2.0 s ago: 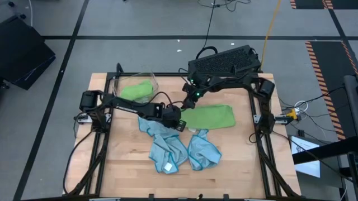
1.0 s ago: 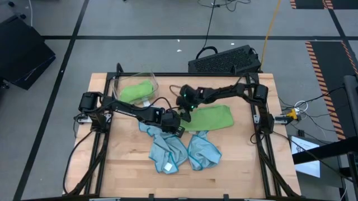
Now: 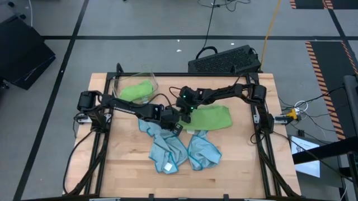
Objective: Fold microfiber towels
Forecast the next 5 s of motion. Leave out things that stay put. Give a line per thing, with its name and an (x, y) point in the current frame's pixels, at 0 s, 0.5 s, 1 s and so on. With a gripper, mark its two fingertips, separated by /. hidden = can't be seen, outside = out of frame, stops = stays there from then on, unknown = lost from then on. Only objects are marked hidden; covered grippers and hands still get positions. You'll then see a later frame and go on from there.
green microfiber towel: (204, 118) (203, 122) (203, 127) (199, 122) (198, 108) (200, 103) (200, 107) (200, 109) stops
robot's left gripper: (174, 127)/(175, 127) (177, 109)/(177, 110) (191, 120)/(190, 121) (187, 96)/(187, 97) (187, 76)/(187, 77) (188, 84)/(188, 84) (186, 92)/(186, 92) (188, 103)/(188, 104) stops
robot's right gripper: (180, 116)/(180, 116) (192, 105)/(192, 105) (207, 120)/(207, 119) (203, 111)/(203, 111) (210, 83)/(210, 83) (210, 92)/(210, 92) (205, 90)/(206, 90) (207, 94)/(210, 91) (198, 95)/(200, 91) (190, 95)/(192, 94) (192, 98)/(192, 98)

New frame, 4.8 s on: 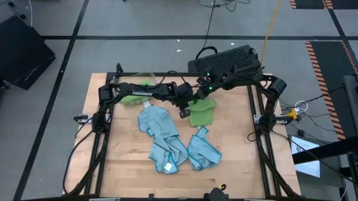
robot's right gripper: (191, 98)/(192, 97) (196, 96)/(196, 96) (194, 88)/(195, 87) (196, 92)/(197, 90) (193, 96)/(193, 94) (202, 95)/(202, 95) (209, 100)/(209, 97) (204, 104)/(206, 102) (204, 103)/(205, 103) (208, 104)/(210, 104) (201, 105)/(203, 105)

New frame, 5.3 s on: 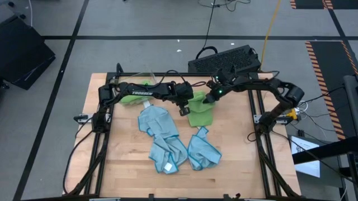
robot's right gripper: (202, 102)/(202, 102) (200, 104)/(200, 104) (202, 99)/(202, 98) (201, 99)/(202, 94) (199, 100)/(200, 94) (200, 108)/(200, 101) (203, 106)/(204, 98) (201, 106)/(202, 98) (201, 101)/(205, 98) (201, 100)/(201, 100) (197, 105)/(197, 105)

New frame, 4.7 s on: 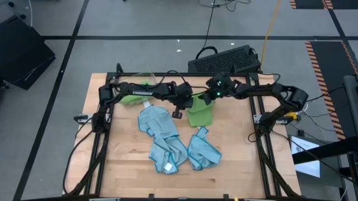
green microfiber towel: (200, 109) (200, 109) (200, 109) (200, 109) (200, 109) (200, 106) (200, 102) (201, 100) (203, 95) (202, 100) (202, 105)
robot's left gripper: (187, 107)/(187, 107) (187, 108)/(187, 108) (187, 107)/(187, 108) (188, 107)/(188, 107) (188, 107)/(188, 107) (184, 95)/(184, 96) (185, 79)/(185, 80) (189, 78)/(189, 78) (189, 67)/(189, 67) (189, 88)/(189, 88) (190, 102)/(190, 102)
robot's right gripper: (198, 97)/(198, 97) (197, 103)/(197, 103) (196, 100)/(197, 95) (199, 101)/(200, 95) (196, 103)/(196, 99) (197, 92)/(197, 92) (202, 79)/(202, 79) (206, 79)/(206, 79) (205, 69)/(205, 69) (206, 87)/(206, 87) (207, 103)/(207, 103)

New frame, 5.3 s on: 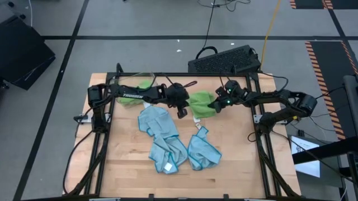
robot's left gripper: (188, 104)/(189, 105) (190, 101)/(193, 104) (197, 98)/(199, 99) (190, 108)/(190, 108) (190, 103)/(191, 104) (189, 82)/(196, 84) (185, 87)/(191, 90) (187, 89)/(193, 92) (184, 86)/(190, 90) (189, 87)/(194, 93) (191, 88)/(194, 95)
robot's right gripper: (207, 105)/(207, 105) (208, 108)/(209, 107) (205, 97)/(207, 96) (206, 107)/(206, 107) (210, 103)/(210, 103) (207, 87)/(211, 86) (209, 91)/(213, 89) (209, 98)/(212, 95) (210, 98)/(210, 98) (208, 90)/(208, 90) (207, 87)/(207, 87)

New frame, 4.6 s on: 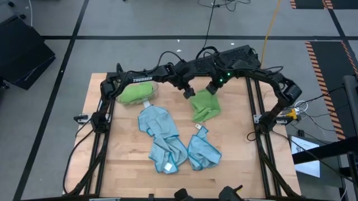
green microfiber towel: (205, 106) (205, 104) (204, 107) (204, 114) (203, 112) (201, 110) (201, 112) stops
robot's left gripper: (189, 86)/(195, 94) (192, 90)/(194, 96) (193, 100)/(193, 100) (196, 113)/(196, 113) (190, 95)/(190, 95) (195, 110)/(195, 110) (194, 116)/(194, 116) (192, 119)/(193, 123) (190, 97)/(195, 103) (190, 99)/(194, 103) (194, 102)/(195, 103)
robot's right gripper: (207, 90)/(207, 90) (207, 87)/(207, 87) (209, 91)/(209, 91) (211, 105)/(211, 105) (207, 92)/(207, 92) (208, 98)/(208, 98) (210, 112)/(210, 112) (210, 116)/(211, 115) (216, 114)/(220, 112) (214, 111)/(221, 112) (212, 114)/(221, 116)

